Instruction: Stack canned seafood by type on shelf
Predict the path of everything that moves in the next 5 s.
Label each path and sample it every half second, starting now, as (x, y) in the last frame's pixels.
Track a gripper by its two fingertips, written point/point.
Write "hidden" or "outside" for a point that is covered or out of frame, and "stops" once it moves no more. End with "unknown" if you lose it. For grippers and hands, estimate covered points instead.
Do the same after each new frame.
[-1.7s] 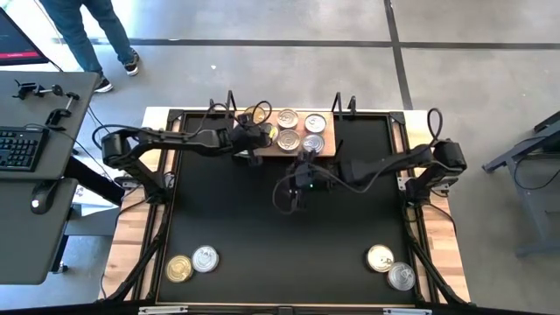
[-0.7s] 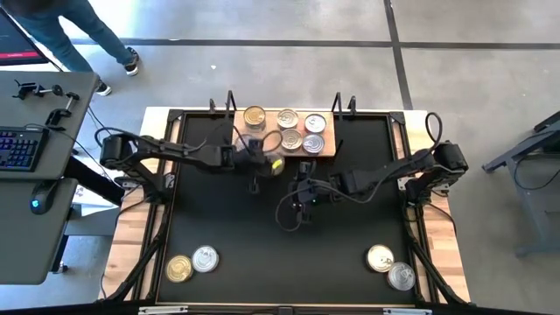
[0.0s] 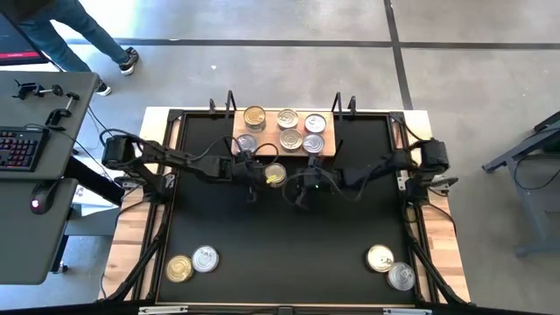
white-labelled can with pale gold lid: (275, 175) (279, 189) (282, 199) (281, 192) (280, 191) (279, 191) (278, 192) (278, 179) (280, 130) (286, 115) (286, 116)
left gripper: (278, 164)/(276, 186) (282, 179)/(279, 199) (284, 190)/(282, 211) (278, 189)/(284, 214) (271, 191)/(277, 212) (276, 183)/(284, 202) (267, 189)/(275, 208) (250, 202)/(254, 221) (244, 208)/(247, 227) stops
right gripper: (295, 168)/(290, 182) (289, 179)/(286, 196) (284, 186)/(282, 206) (280, 182)/(280, 200) (280, 181)/(279, 201) (281, 183)/(279, 201) (280, 184)/(276, 200) (278, 171)/(275, 187) (280, 123)/(277, 140) (284, 107)/(282, 126) (284, 107)/(281, 127)

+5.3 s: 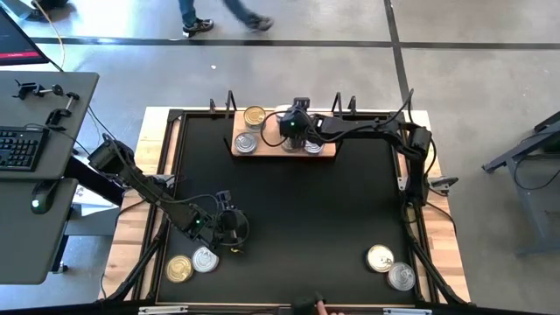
pink-labelled can with silver lid: (206, 259) (206, 259) (206, 259) (206, 259) (206, 259) (206, 259) (206, 259) (206, 259) (206, 259) (207, 258) (246, 234)
left gripper: (244, 209)/(247, 228) (244, 209)/(247, 228) (243, 209)/(244, 231) (242, 209)/(239, 236) (231, 213)/(224, 243) (230, 213)/(224, 243) (229, 214)/(223, 244) (230, 222)/(221, 250) (241, 223)/(234, 252) (225, 239)/(216, 264) (247, 223)/(250, 245)
right gripper: (283, 107)/(281, 127) (285, 105)/(281, 128) (277, 114)/(274, 136) (263, 128)/(261, 151) (244, 134)/(242, 152) (245, 132)/(243, 150) (246, 142)/(244, 160) (258, 194)/(258, 207) (298, 205)/(297, 219) (307, 204)/(309, 223) (305, 199)/(309, 222)

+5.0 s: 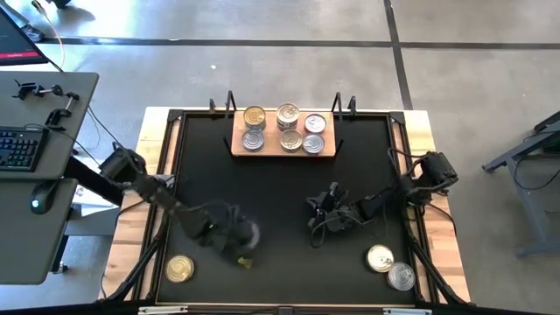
pink-labelled can with silver lid: (246, 234) (258, 208) (260, 207) (267, 202) (271, 208) (274, 207) (277, 204) (283, 204) (288, 205) stops
left gripper: (247, 223)/(250, 245) (255, 198)/(264, 219) (256, 196)/(266, 217) (262, 193)/(272, 213) (268, 197)/(276, 219) (272, 196)/(279, 218) (278, 193)/(282, 216) (283, 193)/(287, 215) (289, 193)/(292, 215) stops
right gripper: (305, 199)/(309, 222) (304, 198)/(307, 222) (304, 199)/(307, 222) (304, 200)/(307, 222) (300, 203)/(302, 219) (292, 206)/(293, 217) (286, 203)/(289, 225) (288, 199)/(290, 224) (291, 195)/(291, 220) stops

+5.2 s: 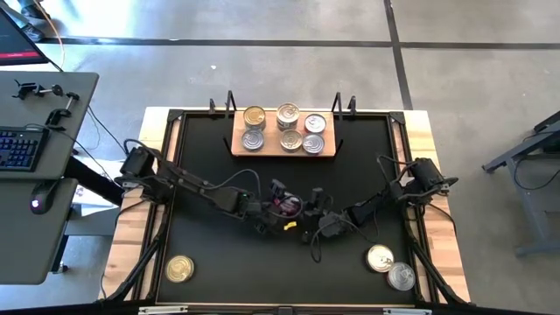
pink-labelled can with silver lid: (290, 206) (290, 207) (300, 166) (317, 123) (319, 122) (320, 121) (318, 121) stops
left gripper: (290, 194)/(294, 216) (290, 196)/(294, 218) (295, 159)/(307, 177) (314, 114)/(326, 131) (316, 113)/(327, 131) (316, 112)/(328, 130) (314, 111)/(328, 128) (309, 108)/(332, 126) (308, 119)/(332, 136) (307, 129)/(333, 145) (271, 179)/(279, 200)
right gripper: (295, 198)/(291, 220) (296, 200)/(293, 223) (325, 211)/(319, 225) (328, 207)/(319, 219) (328, 207)/(320, 219) (328, 206)/(319, 218) (327, 205)/(316, 216) (327, 205)/(316, 216) (327, 206)/(316, 217) (327, 207)/(316, 218) (322, 220)/(317, 234)

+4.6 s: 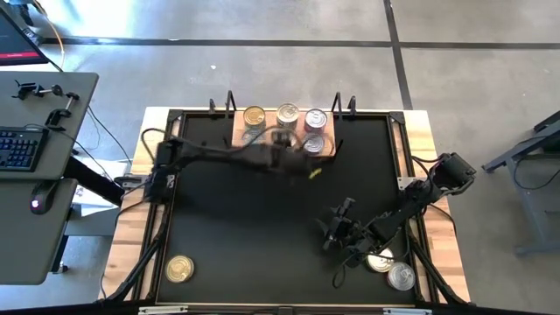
can with pale gold lid: (379, 258) (379, 258) hidden hidden hidden hidden hidden (344, 251) (319, 229) (311, 221) (309, 219)
left gripper: (303, 143)/(326, 158) (263, 188)/(267, 211) (249, 194)/(253, 210) (251, 194)/(255, 209) (253, 194)/(256, 208) (255, 194)/(258, 207) (255, 195)/(258, 207) (255, 195)/(258, 207) (255, 196)/(259, 208) (267, 198)/(268, 216) (282, 200)/(278, 225)
right gripper: (327, 207)/(316, 218) (321, 223)/(317, 238) (360, 239)/(353, 256) (359, 239)/(350, 257) (358, 239)/(347, 258) (357, 239)/(345, 258) (345, 238)/(337, 260) (340, 240)/(337, 261) (314, 218)/(312, 239) (321, 218)/(317, 240) (337, 224)/(331, 248)

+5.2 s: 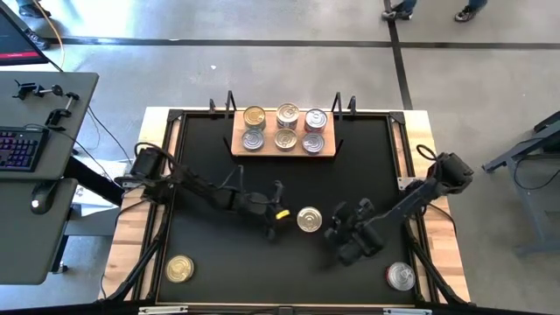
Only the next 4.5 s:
can with pale gold lid: (309, 219) (295, 222) (282, 216) (281, 211) (281, 207) (281, 203) (281, 204) (281, 205) (283, 201) (285, 198)
left gripper: (297, 203)/(293, 227) (297, 212)/(296, 234) (283, 205)/(285, 227) (281, 200)/(286, 222) (280, 196)/(287, 218) (278, 193)/(287, 214) (277, 194)/(287, 215) (277, 195)/(287, 216) (278, 191)/(290, 212) (279, 188)/(291, 208)
right gripper: (330, 218)/(324, 240) (300, 205)/(299, 227) (313, 206)/(310, 224) (320, 210)/(316, 230) (328, 214)/(322, 235) (333, 217)/(326, 240) stops

